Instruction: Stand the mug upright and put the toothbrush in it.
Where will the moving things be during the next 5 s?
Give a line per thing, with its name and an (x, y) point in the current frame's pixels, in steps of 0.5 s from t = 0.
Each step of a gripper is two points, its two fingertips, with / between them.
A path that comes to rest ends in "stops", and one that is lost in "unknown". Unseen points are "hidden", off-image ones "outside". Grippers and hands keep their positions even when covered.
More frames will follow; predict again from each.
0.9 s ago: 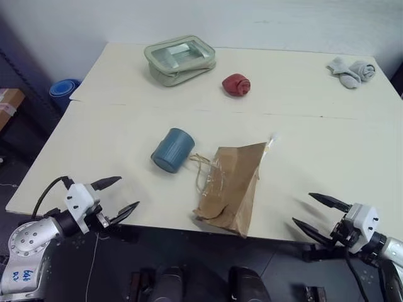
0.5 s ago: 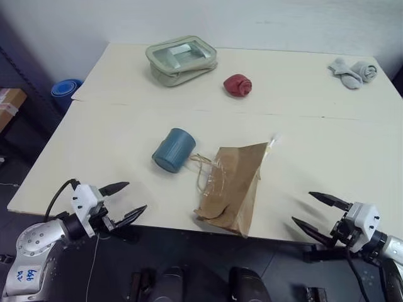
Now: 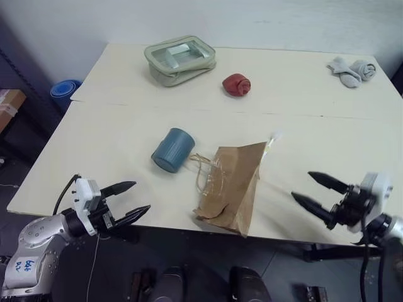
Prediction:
brown paper bag: (230, 187) (226, 186) (223, 184) (222, 184) (235, 175) (304, 156) (348, 156) (351, 151) (353, 153) (346, 150) (356, 157)
blue mug: (173, 150) (173, 149) (174, 148) (174, 147) (174, 147) (172, 148) (172, 148) (170, 148) (173, 148) (170, 150) (181, 150)
left gripper: (136, 182)/(151, 205) (152, 186)/(164, 213) (167, 189)/(177, 221) (174, 189)/(182, 222) (172, 188)/(183, 219) (147, 173)/(161, 202) (151, 171)/(164, 200) (132, 169)/(148, 191) (80, 167)/(100, 172) (151, 153)/(152, 155) (168, 147)/(167, 150)
right gripper: (308, 172)/(291, 193) (281, 168)/(273, 180) (254, 164)/(255, 167) (229, 172)/(234, 173) (244, 166)/(247, 167) (316, 149)/(318, 150) (360, 149)/(362, 151) (364, 126)/(366, 136) (282, 156)/(273, 193) (282, 165)/(273, 200) (279, 174)/(269, 208)

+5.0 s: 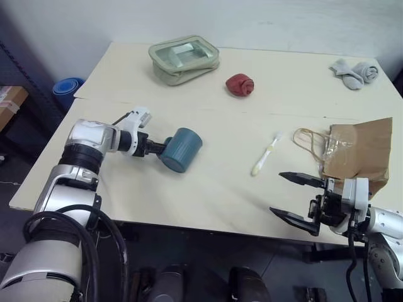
brown paper bag: (356, 157) (355, 156) (354, 155) (350, 154) (348, 152) (347, 150) (345, 148) (342, 147) (339, 146) (336, 145) (335, 145)
blue mug: (181, 150) (196, 158) (211, 165) (221, 174) (216, 179) (212, 183) (209, 186) (207, 186) (206, 186) stops
white and yellow toothbrush: (266, 155) (265, 155) (265, 154) (263, 154) (260, 152) (258, 151) (257, 150) (258, 147) (261, 148) (262, 107) (220, 129)
left gripper: (168, 147)/(167, 150) (180, 147)/(183, 153) (193, 148)/(199, 156) (197, 147)/(210, 161) (179, 152)/(192, 173) (162, 157)/(173, 184) (149, 163)/(162, 192) (151, 170)/(164, 199) (157, 168)/(170, 199) (159, 169)/(171, 200) (166, 171)/(176, 202)
right gripper: (279, 174)/(269, 208) (285, 177)/(274, 210) (292, 180)/(279, 213) (297, 182)/(283, 215) (281, 167)/(265, 190) (265, 152)/(248, 166) (246, 147)/(240, 149) (246, 144)/(244, 146) (258, 146)/(257, 149) (261, 112)/(258, 115) (222, 141)/(217, 146)

